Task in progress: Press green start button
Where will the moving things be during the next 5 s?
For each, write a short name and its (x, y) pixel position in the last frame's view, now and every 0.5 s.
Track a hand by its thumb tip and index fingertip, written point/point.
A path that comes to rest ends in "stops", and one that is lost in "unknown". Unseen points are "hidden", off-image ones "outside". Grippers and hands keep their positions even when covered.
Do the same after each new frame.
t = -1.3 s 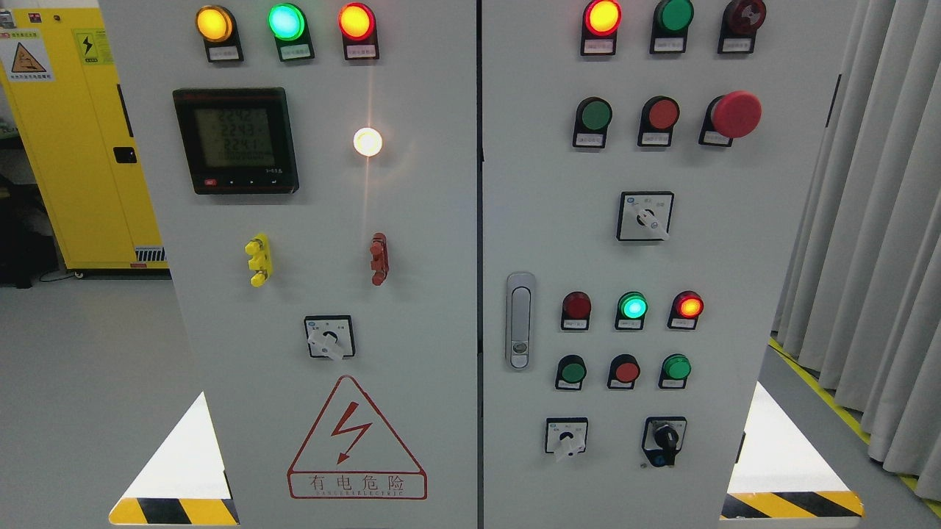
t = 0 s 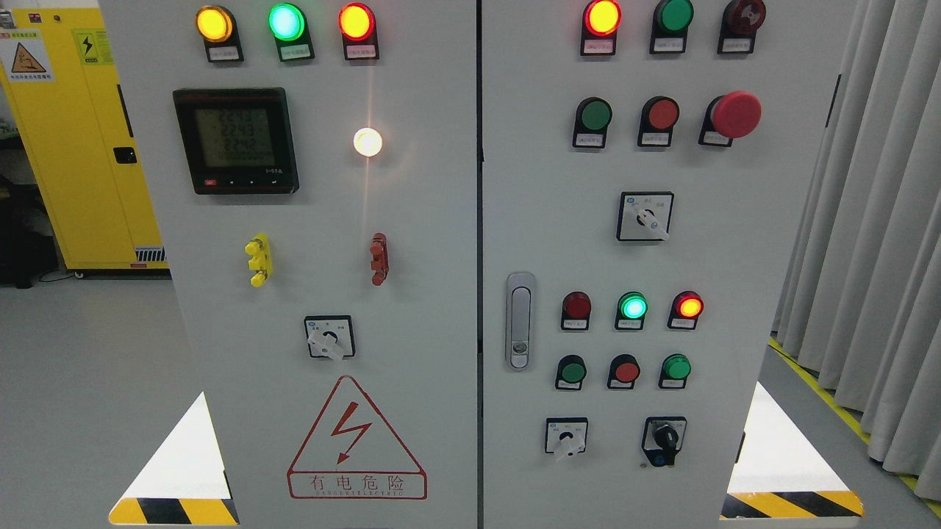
five-fingered robot hand: outside outside outside outside outside outside (594, 525)/(582, 448) (588, 510)/(580, 412) (581, 487)/(573, 392) (578, 477)/(572, 384) (577, 470)/(571, 379)

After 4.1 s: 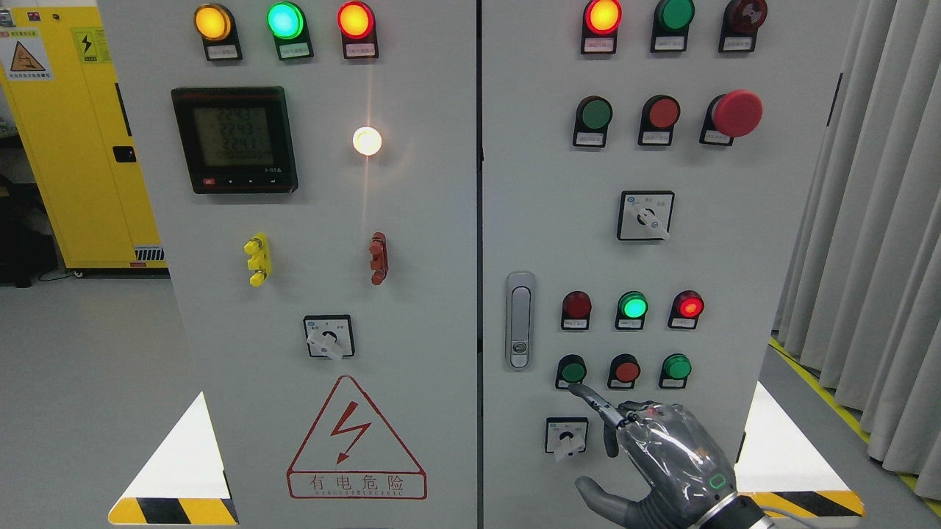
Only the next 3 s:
robot's right hand: (595, 470) (591, 463) (590, 455) (591, 454) (591, 456) (595, 457) (573, 471)

